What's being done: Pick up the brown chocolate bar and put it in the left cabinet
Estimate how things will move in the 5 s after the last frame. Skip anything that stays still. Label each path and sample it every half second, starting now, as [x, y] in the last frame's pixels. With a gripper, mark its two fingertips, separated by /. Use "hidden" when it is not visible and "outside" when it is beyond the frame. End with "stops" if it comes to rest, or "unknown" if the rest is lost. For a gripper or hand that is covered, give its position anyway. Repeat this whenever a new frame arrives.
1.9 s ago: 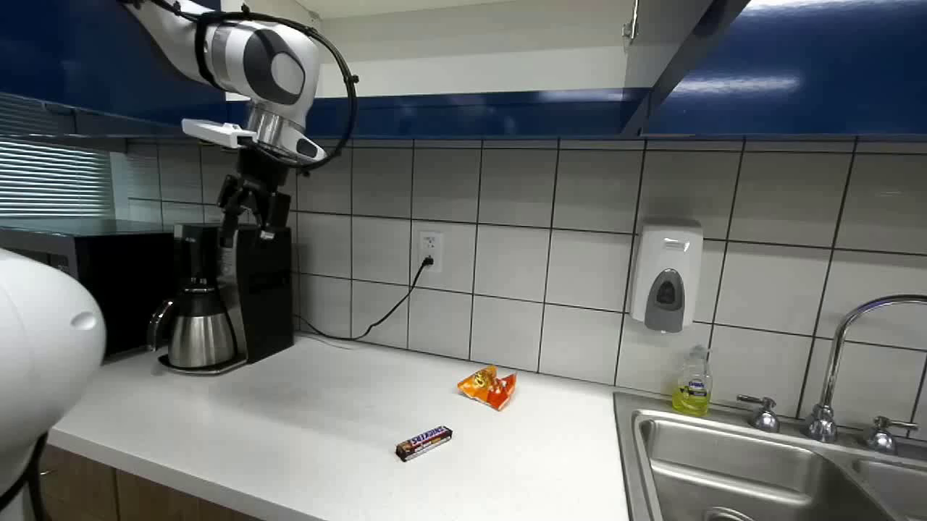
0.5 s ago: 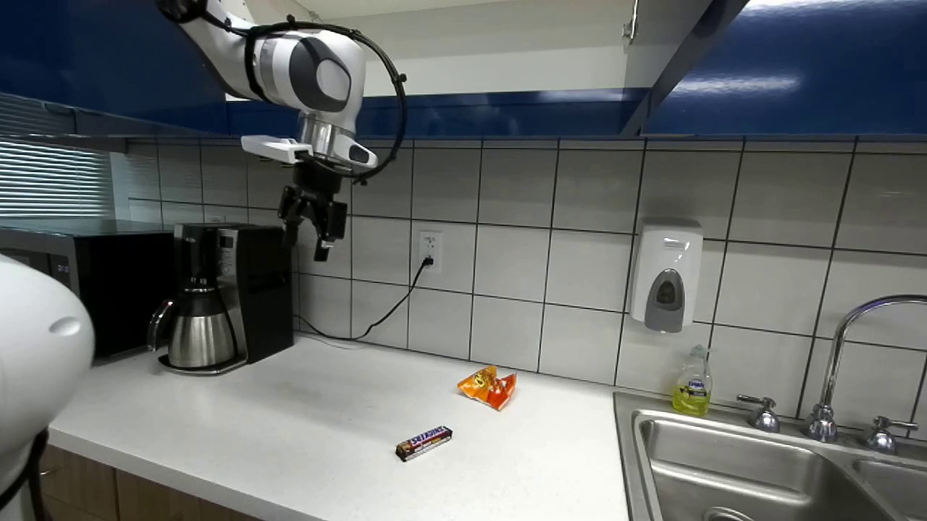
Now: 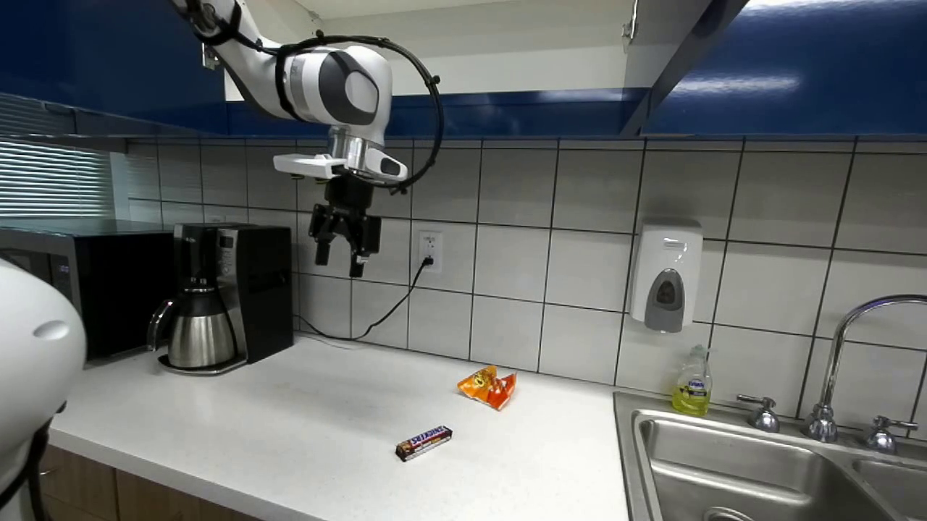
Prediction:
gripper: [357, 277]/[322, 267] [368, 305]/[334, 292] [370, 335]/[339, 319] [385, 367]/[359, 347] [406, 383]/[381, 363] [424, 403]/[399, 383] [432, 422]/[409, 402] [435, 431]/[413, 411] [436, 437]/[414, 418] stops

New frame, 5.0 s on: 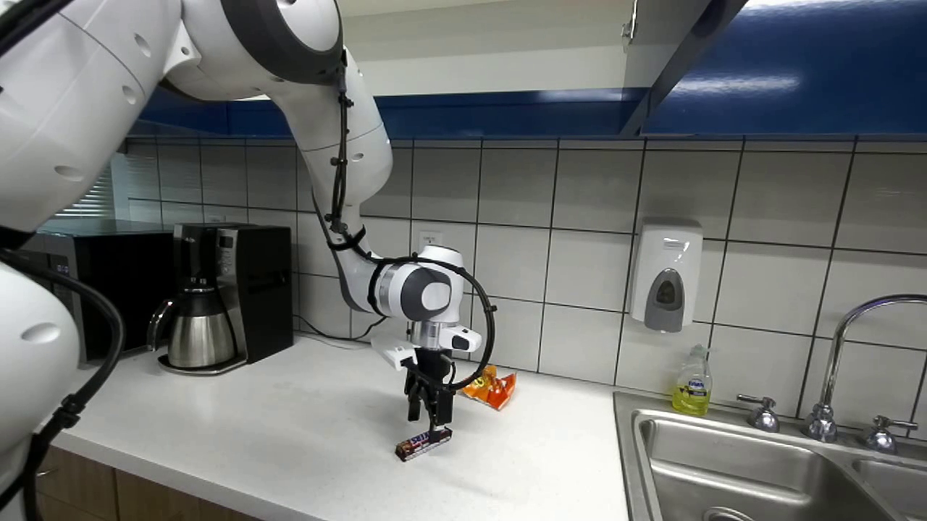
brown chocolate bar: [423, 443] [423, 443] [423, 443] [423, 441] [422, 435] [421, 425] [419, 402] [411, 402] [388, 389] [372, 351] [359, 297]
gripper: [435, 442]/[413, 422] [436, 441]/[415, 422] [442, 444]/[421, 425] [440, 451]/[419, 432] [434, 445]/[425, 437] [433, 428]/[425, 422] [431, 403]/[422, 399] [425, 401]/[414, 399] [403, 387]/[391, 384] [387, 349]/[375, 346] [373, 295]/[361, 291]

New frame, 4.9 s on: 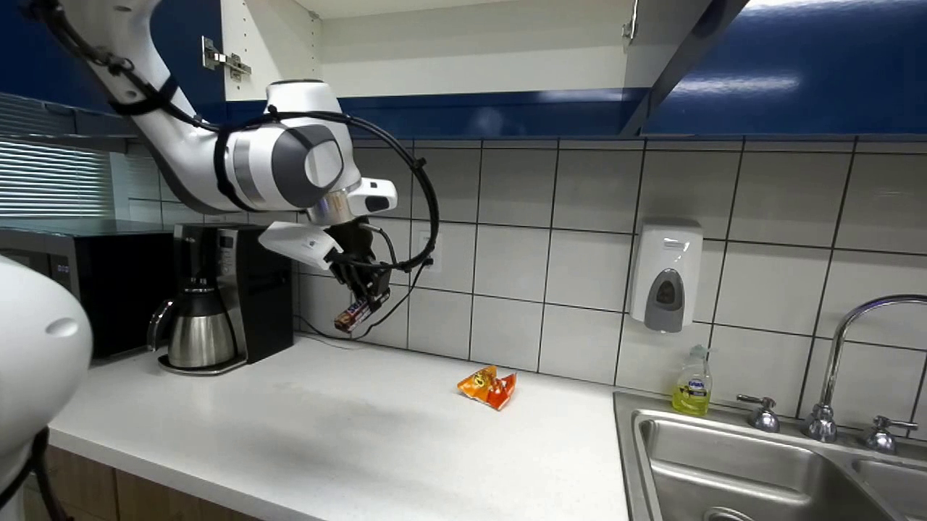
brown chocolate bar: [359, 311] [358, 257] [357, 213] [355, 173] [346, 127] [345, 101] [355, 86] [365, 80] [372, 83] [378, 86] [384, 90]
gripper: [376, 309]/[364, 305] [371, 257]/[360, 254] [372, 211]/[359, 209] [370, 172]/[358, 169] [361, 127]/[349, 124] [357, 101]/[346, 98] [370, 88]/[360, 86] [378, 83]/[369, 80] [385, 84]/[378, 80] [392, 88]/[386, 84] [398, 89]/[388, 84]

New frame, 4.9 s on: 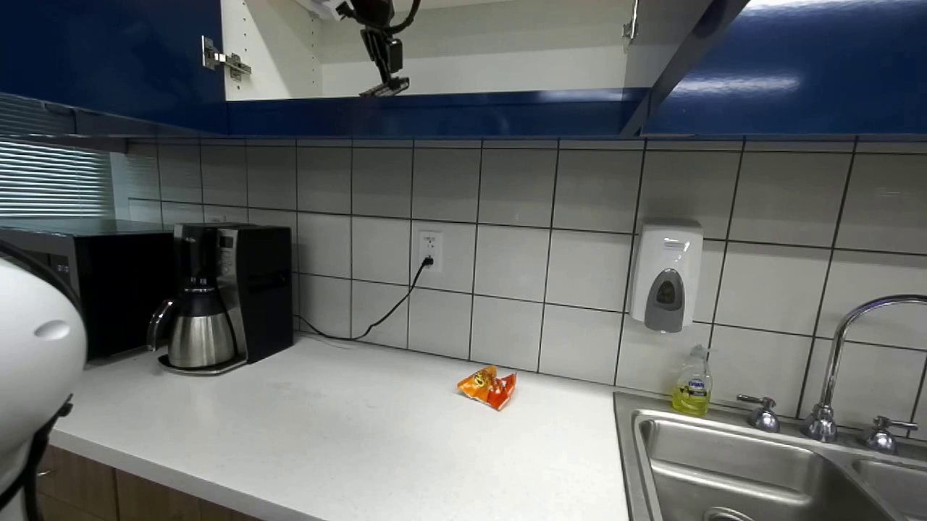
gripper: [397, 89]/[389, 84] [405, 90]/[387, 81] [407, 89]/[388, 80] [405, 81]/[385, 72] [399, 80]/[378, 71] [392, 90]/[367, 80] [382, 96]/[355, 87] [375, 95]/[345, 87] [370, 124]/[334, 124] [360, 204]/[319, 204] [347, 306]/[303, 303]

